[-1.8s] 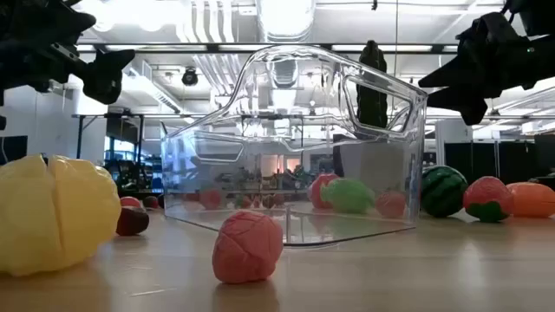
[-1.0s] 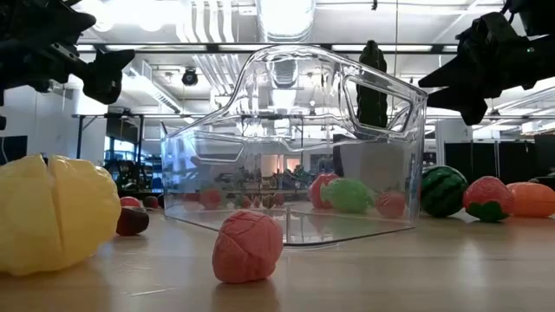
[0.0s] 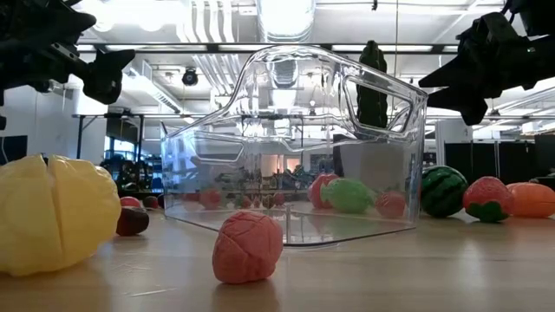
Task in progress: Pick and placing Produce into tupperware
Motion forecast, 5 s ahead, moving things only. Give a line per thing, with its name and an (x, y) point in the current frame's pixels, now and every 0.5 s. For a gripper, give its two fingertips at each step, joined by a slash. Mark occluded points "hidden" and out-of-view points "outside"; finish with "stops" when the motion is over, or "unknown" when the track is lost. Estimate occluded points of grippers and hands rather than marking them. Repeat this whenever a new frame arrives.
robot's left gripper: (135, 67)/(102, 39) (135, 67)/(102, 39) (135, 67)/(102, 40) (135, 67)/(102, 40) (135, 67)/(102, 39) (135, 67)/(102, 40) (135, 67)/(102, 40) (142, 24)/outside (140, 8)/outside (123, 85)/(114, 69) (72, 126)/(56, 107)
robot's right gripper: (417, 87)/(416, 103) (417, 87)/(416, 103) (417, 87)/(416, 103) (417, 87)/(416, 103) (417, 87)/(416, 103) (417, 85)/(416, 101) (410, 47)/(409, 66) (406, 12)/(404, 34) (384, 23)/(385, 44) (375, 10)/(378, 28) (373, 15)/(376, 33)

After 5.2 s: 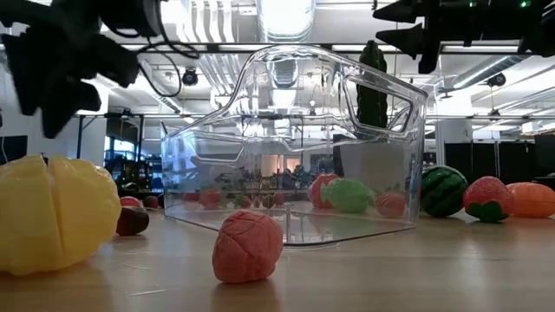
clear plastic bin: (297, 152) (297, 152) (297, 152) (297, 152) (297, 152) (297, 152) (297, 152) (297, 152) (297, 152) (300, 151) (310, 150)
robot's left gripper: (44, 137)/(24, 117) (16, 150)/outside (12, 151)/outside outside outside outside outside outside outside outside (87, 144)/(77, 149)
robot's right gripper: (372, 17)/(375, 35) (370, 28)/(373, 46) (369, 38)/(372, 54) (369, 39)/(372, 55) (368, 43)/(372, 59) (368, 47)/(372, 62) stops

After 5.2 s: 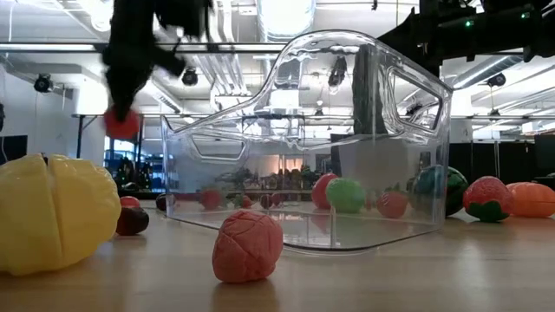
red toy tomato: (122, 122) (168, 94) (213, 67) (236, 136) (259, 189) (287, 190) (315, 190) (345, 193) (362, 196) stops
robot's left gripper: (128, 119)/(127, 120) (209, 40)/(204, 17) (224, 71)/(215, 38) (250, 80)/(246, 25) (248, 32)/outside outside outside outside outside outside outside
robot's right gripper: (368, 48)/(373, 62) (368, 48)/(373, 62) (368, 47)/(372, 62) (368, 52)/(372, 66) (370, 18)/(369, 43) outside outside (381, 67)/(392, 76) (486, 108)/(484, 109) (516, 164)/(526, 163) (516, 185)/(541, 181)

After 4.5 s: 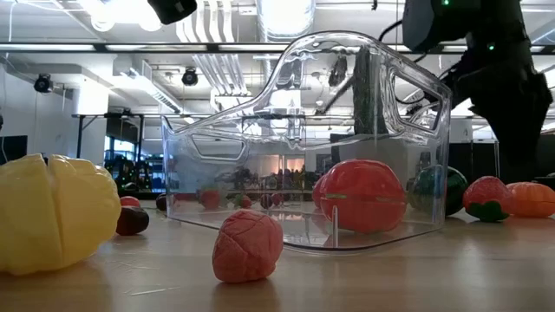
red toy tomato: (362, 196) (362, 196) (362, 196) (362, 196) (362, 196) (362, 196) (362, 196) (351, 196) (333, 195) stops
orange toy carrot: (529, 199) (530, 199) (531, 200) (534, 200) (523, 189) (467, 136) (396, 65) (370, 110) (370, 200) stops
robot's left gripper: outside outside outside outside outside outside outside (169, 1)/outside (139, 32)/outside (143, 45)/outside (97, 147)/(101, 121)
robot's right gripper: (516, 164)/(526, 163) (516, 185)/(541, 181) (520, 213)/(545, 209) (519, 216)/(543, 211) (522, 215)/(540, 212) (452, 154)/(473, 160) (374, 46)/(379, 78) (340, 32)/(346, 77) (413, 103)/(451, 106) (435, 109)/(484, 107) (408, 70)/(449, 74)

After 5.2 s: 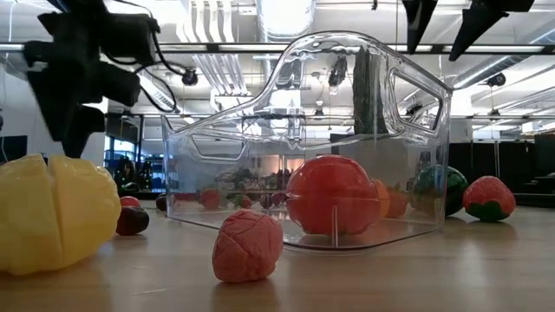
small red toy strawberry: hidden hidden hidden hidden hidden hidden hidden hidden (255, 120) (253, 197) (247, 197)
robot's left gripper: (72, 161)/(57, 144) (86, 156)/(56, 153) (69, 184)/(38, 186) (56, 201)/(18, 205) (45, 205)/(9, 210) (35, 206)/(18, 209) (40, 169)/(30, 170) (184, 38)/(182, 31) (244, 47)/(249, 19) (196, 48)/(201, 17) (175, 22)/outside
robot's right gripper: (409, 54)/(448, 60) (415, 45)/(449, 54) (415, 46)/(447, 54) (416, 46)/(447, 53) (415, 45)/(444, 51) (415, 43)/(442, 49) (412, 41)/(439, 48) (404, 36)/(428, 43) (407, 31)/(430, 40) (417, 40)/(438, 49) (427, 57)/(452, 66)

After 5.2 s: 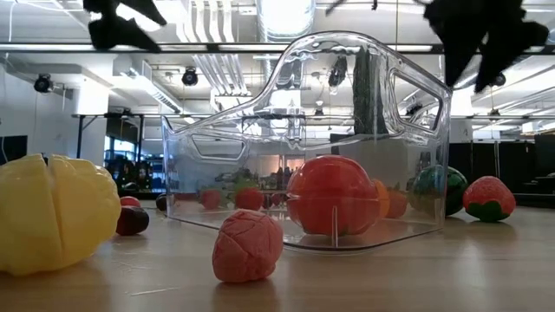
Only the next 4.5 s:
robot's left gripper: (162, 52)/(166, 29) (144, 101)/(150, 77) (140, 112)/(146, 89) (140, 122)/(146, 101) (144, 120)/(152, 96) (146, 121)/(154, 97) (147, 131)/(155, 109) stops
robot's right gripper: (450, 91)/(476, 96) (481, 141)/(512, 146) (470, 146)/(502, 156) (478, 182)/(504, 188) (489, 190)/(518, 195) outside outside outside outside outside

